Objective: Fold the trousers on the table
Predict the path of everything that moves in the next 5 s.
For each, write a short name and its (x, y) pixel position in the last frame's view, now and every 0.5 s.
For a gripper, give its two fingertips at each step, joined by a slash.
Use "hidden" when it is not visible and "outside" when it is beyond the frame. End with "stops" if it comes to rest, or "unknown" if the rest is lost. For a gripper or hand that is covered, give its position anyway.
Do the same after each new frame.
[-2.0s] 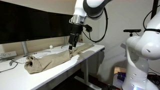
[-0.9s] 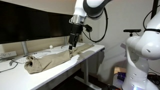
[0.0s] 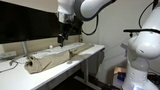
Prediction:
gripper: (67, 40)/(62, 46) (55, 43)/(48, 51) (42, 48)/(33, 57) (31, 52)/(20, 62) (34, 50)/(25, 60) (36, 51)/(27, 60) (38, 55)/(28, 64) (39, 57)/(30, 66) (41, 57)/(33, 65) (40, 61)/(37, 65) (35, 62)/(34, 63)

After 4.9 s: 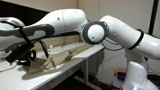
khaki trousers: (54, 59) (49, 59) (47, 55) (46, 49) (48, 43) (50, 37) (54, 35) (58, 34) (61, 34) (65, 34) (69, 38)
gripper: (37, 63)/(35, 64) (30, 59)/(29, 60) (25, 50)/(24, 51) (30, 38)/(28, 39) (39, 25)/(37, 26) (46, 17)/(45, 17) (49, 15)/(48, 15) (53, 15)/(52, 15) (59, 13)/(59, 12) (66, 14)/(65, 13) (71, 20)/(70, 19)

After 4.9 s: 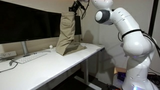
khaki trousers: (68, 37) (70, 41) (71, 44) (72, 45) (72, 46) (72, 46) (73, 46) (73, 46) stops
gripper: (70, 18)/(69, 18) (72, 25)/(72, 24) (74, 30)/(73, 30) (75, 35)/(75, 34) (76, 37)/(76, 36) (76, 37)/(76, 37) (76, 38)/(76, 37) (77, 38)/(75, 37) (81, 39)/(77, 38) (83, 40)/(79, 39) (84, 39)/(80, 39)

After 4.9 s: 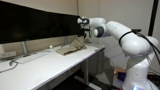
gripper: (84, 40)/(80, 40) (84, 39)/(80, 39) (85, 36)/(80, 37) (84, 27)/(79, 29) (83, 19)/(78, 20) (80, 12)/(74, 12) (72, 6)/(65, 6) (63, 0)/(55, 2) (57, 3)/(47, 5) (59, 7)/(49, 9) (61, 9)/(50, 12)

